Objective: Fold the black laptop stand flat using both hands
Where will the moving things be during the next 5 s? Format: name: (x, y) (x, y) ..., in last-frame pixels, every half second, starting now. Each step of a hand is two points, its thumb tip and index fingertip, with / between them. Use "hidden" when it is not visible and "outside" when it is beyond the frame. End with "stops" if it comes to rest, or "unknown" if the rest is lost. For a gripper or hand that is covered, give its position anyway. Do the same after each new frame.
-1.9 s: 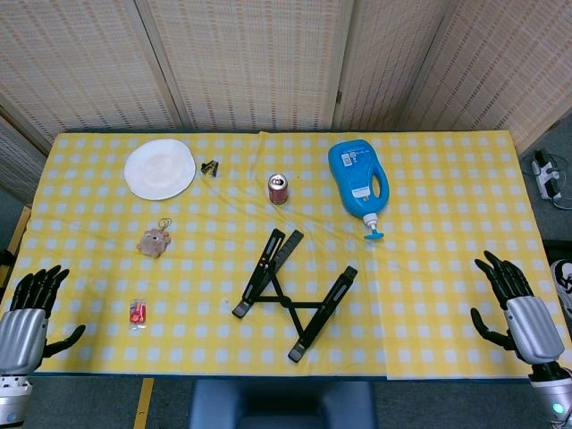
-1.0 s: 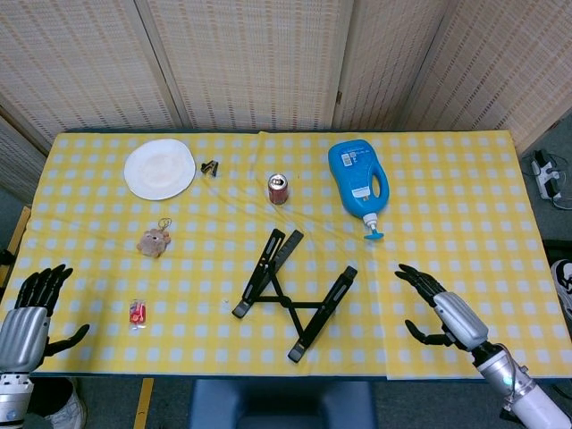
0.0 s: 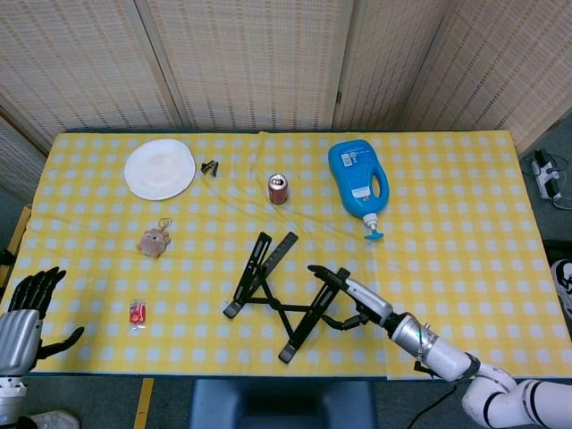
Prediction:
black laptop stand: (283, 296) (277, 299) (275, 301) (275, 301) (275, 301) (272, 299) (259, 290) (251, 290) stops
left robot hand: (83, 328)/(65, 272) (113, 315)/(104, 256) (182, 310)/(197, 260) (217, 313)/(231, 266) (230, 307)/(243, 267) (231, 303)/(243, 269) (216, 302)/(227, 271) (209, 307)/(218, 274) stops
right robot hand: (321, 315)/(314, 273) (316, 360)/(288, 313) (313, 377)/(275, 324) (310, 375)/(274, 323) (308, 373)/(274, 321) (308, 372)/(274, 320) (309, 366)/(277, 314) (300, 345)/(274, 295) (289, 341)/(266, 297) (289, 341)/(267, 304) (288, 345)/(267, 307)

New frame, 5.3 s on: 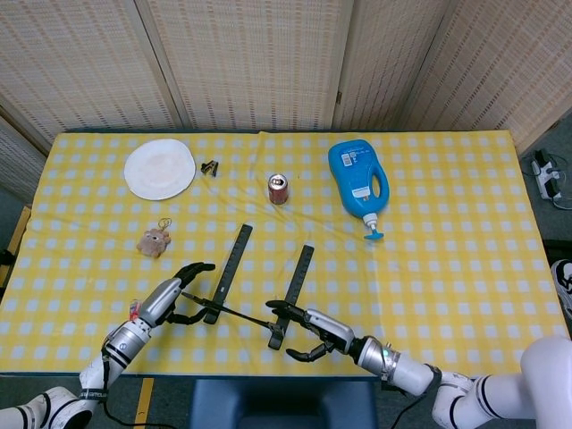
black laptop stand: (251, 290) (253, 290) (256, 286) (259, 286) (259, 286) (259, 286) (260, 286) (266, 290) (273, 292) stops
left robot hand: (207, 308)/(215, 266) (199, 307)/(206, 259) (195, 301)/(205, 254) (196, 281)/(213, 234) (210, 272)/(232, 225) (220, 273)/(243, 228) (220, 278)/(243, 233) (225, 290)/(256, 244) (229, 289)/(261, 243) (229, 275)/(254, 231) (233, 278)/(258, 233)
right robot hand: (286, 350)/(266, 304) (280, 323)/(270, 273) (310, 293)/(305, 250) (329, 304)/(320, 252) (319, 315)/(300, 286) (314, 320)/(296, 298) (314, 320)/(297, 297) (317, 319)/(300, 296) (322, 319)/(301, 295) (318, 318)/(296, 293) (305, 315)/(287, 294)

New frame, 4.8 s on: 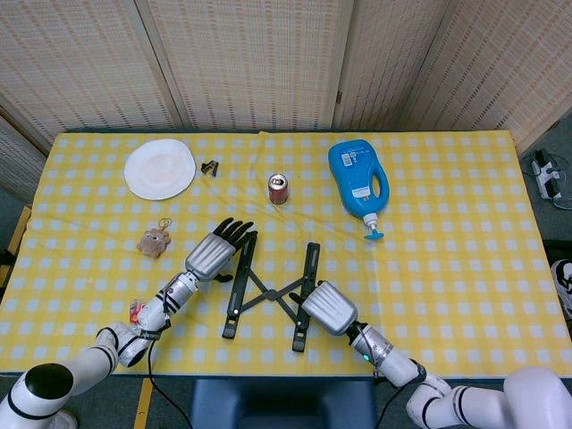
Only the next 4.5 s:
left robot hand: (232, 277)/(257, 232) (234, 280)/(259, 234) (238, 284)/(263, 239) (247, 293)/(272, 248) (240, 288)/(262, 240) (219, 280)/(234, 227) (207, 279)/(219, 225) (203, 278)/(214, 224) (200, 276)/(209, 221) (171, 273)/(173, 216)
right robot hand: (308, 315)/(290, 294) (301, 315)/(283, 295) (293, 316)/(275, 295) (282, 319)/(263, 298) (274, 322)/(248, 301) (275, 324)/(243, 305) (278, 326)/(238, 306) (274, 323)/(243, 307) (275, 320)/(246, 303) (320, 301)/(289, 266)

